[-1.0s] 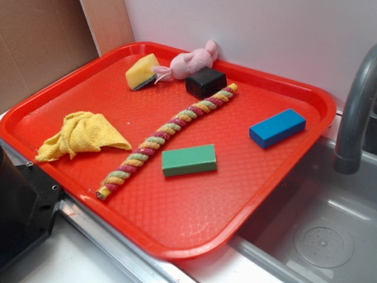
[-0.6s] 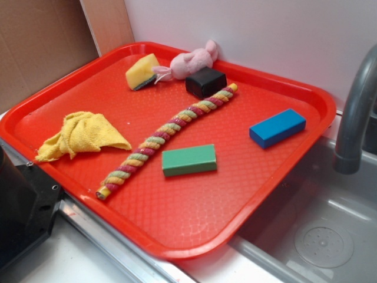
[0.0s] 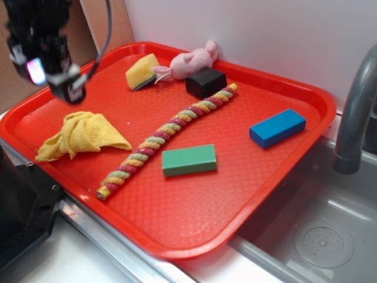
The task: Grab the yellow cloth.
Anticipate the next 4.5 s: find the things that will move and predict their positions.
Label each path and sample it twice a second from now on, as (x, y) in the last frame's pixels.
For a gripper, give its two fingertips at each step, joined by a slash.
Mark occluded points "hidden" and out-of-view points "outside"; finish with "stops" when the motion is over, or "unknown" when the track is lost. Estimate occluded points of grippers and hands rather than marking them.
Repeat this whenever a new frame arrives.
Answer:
yellow cloth: (82, 136) (82, 136) (80, 131) (78, 130) (77, 129) (77, 129) (80, 129) (73, 119) (48, 69) hidden
black robot gripper: (77, 101)/(31, 79) (92, 152)/(54, 129) (92, 141)/(60, 123) (64, 93)/(42, 82) (72, 106)/(47, 94) (83, 141)/(52, 121) (85, 146)/(59, 129) (74, 133)/(54, 119) (47, 78)/(24, 68) outside

